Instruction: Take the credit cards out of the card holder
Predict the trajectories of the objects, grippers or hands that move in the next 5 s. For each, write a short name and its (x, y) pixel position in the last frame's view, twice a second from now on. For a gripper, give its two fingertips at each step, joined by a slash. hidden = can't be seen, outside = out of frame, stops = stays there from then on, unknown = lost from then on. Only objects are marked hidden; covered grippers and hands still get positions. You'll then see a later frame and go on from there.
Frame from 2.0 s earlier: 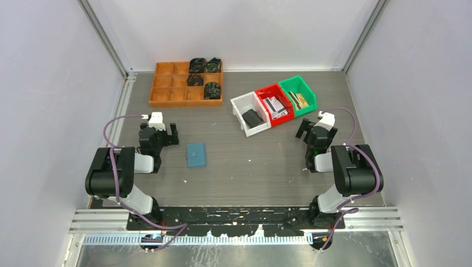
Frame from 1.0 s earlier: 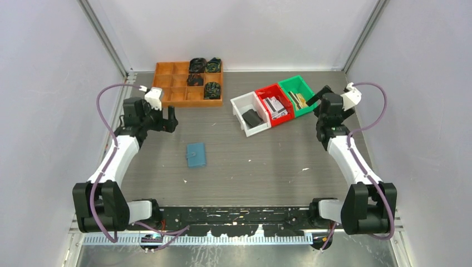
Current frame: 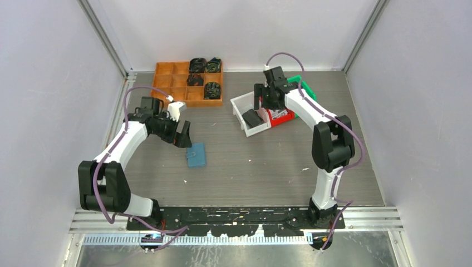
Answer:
blue card holder: (196, 155) (196, 155) (196, 155) (196, 155) (196, 155) (196, 155) (196, 155) (197, 154) (200, 148) (199, 138) (192, 127)
white bin: (250, 114) (246, 114) (242, 114) (238, 115) stops
red bin: (274, 105) (272, 108) (270, 112) (266, 115) stops
green bin: (298, 96) (298, 103) (298, 111) (294, 114) stops
robot's left gripper: (176, 138)/(191, 145) (178, 140)/(191, 149) (176, 140)/(189, 151) (176, 142)/(188, 152) (162, 132)/(177, 138) (155, 129)/(171, 132) (157, 129)/(172, 131) (157, 130)/(173, 131) (173, 141)/(187, 141) (178, 136)/(189, 128) (181, 126)/(189, 119)
robot's right gripper: (256, 108)/(272, 108) (259, 109)/(270, 108) (255, 112)/(258, 112) (248, 116)/(255, 116) (209, 127)/(232, 123) (191, 164)/(210, 155) (187, 164)/(206, 155) (194, 161)/(207, 154) (200, 160)/(213, 153) (196, 138)/(210, 131) (188, 136)/(202, 128)

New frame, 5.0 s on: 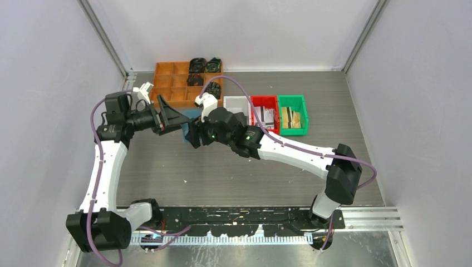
blue card holder: (191, 126) (189, 127) (188, 130) (188, 133) (190, 136) (192, 140) (191, 143) (190, 142) (189, 139) (187, 142) (185, 148)
robot's left gripper: (181, 126)/(189, 119) (183, 124)/(186, 121) (183, 126)/(184, 126) (184, 128)/(185, 128) (185, 131)/(185, 132) (184, 131)/(186, 132) (185, 131)/(186, 132) (185, 132)/(185, 132) (184, 127)/(185, 127) (183, 131)/(187, 128) (182, 136)/(183, 136)
robot's right gripper: (187, 136)/(200, 128) (183, 137)/(196, 129) (188, 137)/(202, 131) (189, 129)/(194, 130) (190, 131)/(190, 131) (193, 135)/(194, 135) (190, 139)/(190, 139) (187, 137)/(191, 136) (193, 142)/(193, 143) (185, 142)/(186, 143) (189, 151)/(190, 152)

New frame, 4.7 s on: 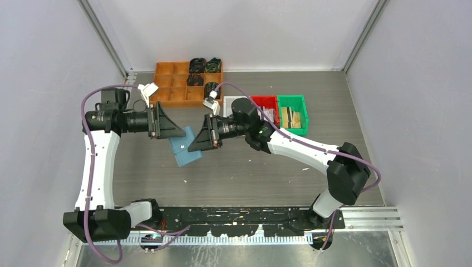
blue card holder: (185, 147) (186, 148) (188, 149) (188, 149) (184, 143) (182, 135) (182, 131) (179, 126) (176, 117) stops
robot's left gripper: (183, 134)/(186, 133) (182, 136)/(183, 136) (181, 138)/(183, 139) (183, 139)/(183, 140) (178, 136)/(179, 136) (174, 127)/(175, 126) (174, 124)/(176, 123) (173, 119)/(174, 118) (167, 108)/(169, 108) (171, 113)/(172, 112) (169, 114)/(170, 113)
robot's right gripper: (188, 150)/(190, 150) (190, 152)/(191, 151) (191, 152)/(192, 152) (194, 150)/(195, 149) (198, 131)/(211, 129) (178, 129)/(188, 133) (176, 129)/(185, 134) (175, 123)/(182, 130) (173, 112)/(174, 119) (165, 118)/(166, 120) (169, 130)/(176, 134)

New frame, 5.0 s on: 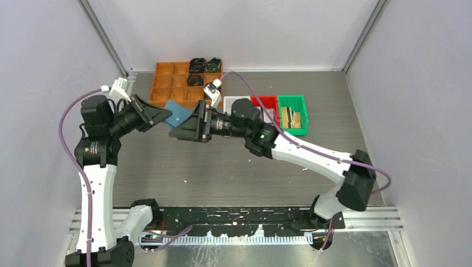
blue card holder: (177, 115) (182, 120) (187, 125) (188, 134) (187, 129) (189, 126) (185, 135) (175, 147) (176, 150) (176, 156) (174, 167)
robot's left gripper: (169, 113)/(170, 112) (173, 115)/(174, 114) (178, 119)/(179, 119) (180, 128)/(181, 129) (180, 131)/(184, 133) (182, 140)/(183, 141) (181, 140)/(181, 141) (174, 146)/(175, 147) (175, 155)/(176, 157) (170, 148)/(170, 151) (163, 149)/(162, 151)
robot's right gripper: (170, 133)/(178, 135) (200, 129)/(220, 121) (197, 145)/(214, 132) (192, 142)/(200, 134) (192, 133)/(193, 132) (194, 130)/(196, 129) (194, 128)/(201, 127) (198, 128)/(210, 126) (203, 144)/(211, 133) (196, 154)/(201, 138) (196, 154)/(201, 135)

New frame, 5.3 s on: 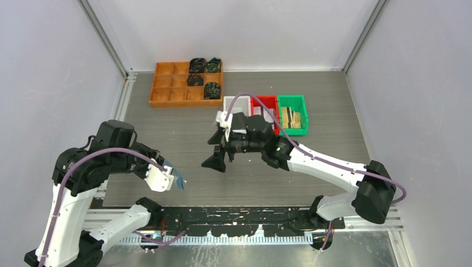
blue card holder: (173, 174) (178, 170) (181, 165) (183, 160) (185, 153) (192, 153) (195, 152) (196, 152) (191, 157) (204, 167) (209, 172)
robot's left gripper: (160, 153)/(159, 155) (162, 148)/(162, 151) (164, 144)/(164, 147) (168, 140)/(168, 144) (170, 137)/(170, 140) (172, 138)/(172, 144) (170, 147)/(172, 162) (177, 150)/(180, 160) (184, 153)/(184, 153) (191, 131)/(191, 131) (187, 137)/(188, 140)
robot's right gripper: (202, 165)/(207, 144) (186, 180)/(193, 156) (185, 177)/(192, 155) (188, 167)/(195, 146) (187, 157)/(195, 139) (181, 148)/(182, 147) (196, 135)/(197, 135) (192, 145)/(192, 145) (182, 146)/(183, 141) (210, 141)/(213, 127) (217, 146)/(226, 134)

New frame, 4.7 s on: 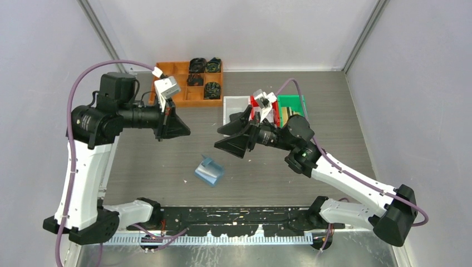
robot's left gripper: (190, 131)/(191, 132) (183, 136)/(186, 143) (175, 140)/(178, 146) (175, 137)/(178, 144) (175, 137)/(178, 144) (176, 151)/(178, 158) (181, 165)/(182, 174) (192, 163)/(192, 172) (195, 158)/(195, 167) (194, 164)/(194, 173) (193, 166)/(193, 175)
robot's right gripper: (215, 142)/(218, 129) (220, 173)/(232, 161) (211, 180)/(225, 165) (207, 181)/(220, 165) (205, 183)/(218, 167) (206, 179)/(215, 168) (206, 176)/(215, 166) (205, 177)/(212, 168) (206, 175)/(212, 168) (206, 178)/(211, 171) (204, 178)/(209, 172)

